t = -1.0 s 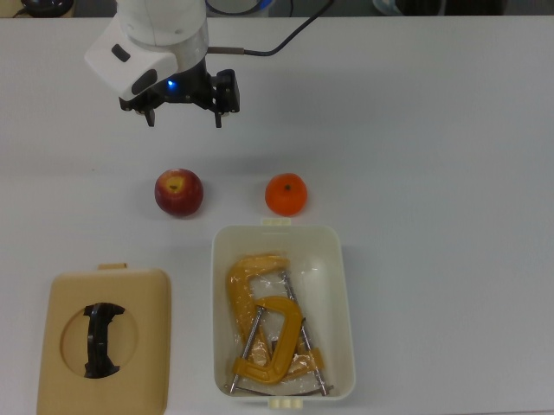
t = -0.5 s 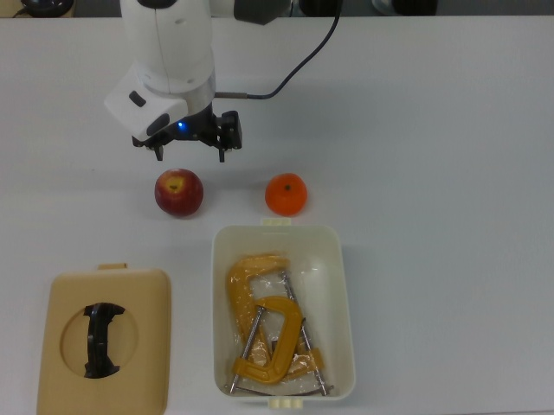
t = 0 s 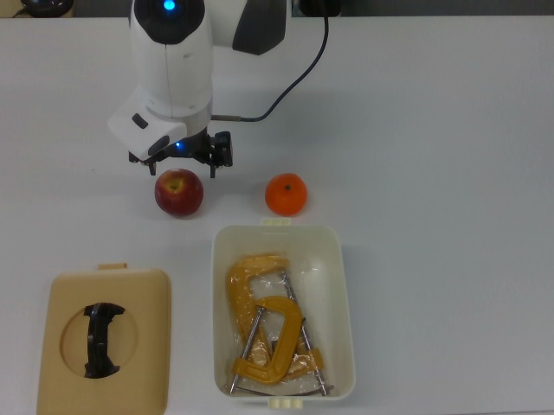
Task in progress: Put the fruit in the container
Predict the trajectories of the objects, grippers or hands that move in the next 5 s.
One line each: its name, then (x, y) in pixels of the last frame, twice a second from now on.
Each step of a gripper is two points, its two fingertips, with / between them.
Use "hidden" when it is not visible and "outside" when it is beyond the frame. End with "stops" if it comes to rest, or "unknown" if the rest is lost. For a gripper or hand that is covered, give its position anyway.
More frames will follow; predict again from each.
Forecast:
red apple: (179, 193) (178, 193) (172, 189) (165, 180) (213, 221) (255, 263) (257, 276) stops
gripper: (158, 171)/(213, 174) (153, 191)/(204, 197) (153, 190)/(199, 196) (135, 167)/(187, 180) (195, 211)/(241, 236) (241, 236)/(291, 267) (218, 135)/(279, 145) (252, 176)/(305, 181) (263, 192)/(310, 198) (269, 196)/(310, 201) (260, 175)/(307, 184)

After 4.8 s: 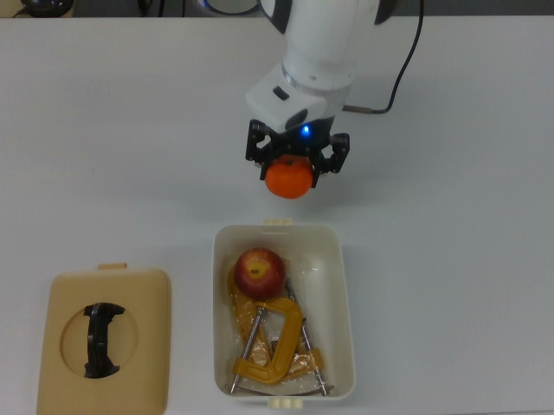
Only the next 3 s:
orange: (289, 176) (265, 214) (251, 311) (247, 364) (247, 360) stops
gripper: (268, 179)/(313, 185) (241, 202)/(286, 221) (237, 232)/(283, 266) (210, 187)/(267, 205) (142, 84)/(206, 84) (100, 58)/(166, 58) (101, 58)/(167, 58)

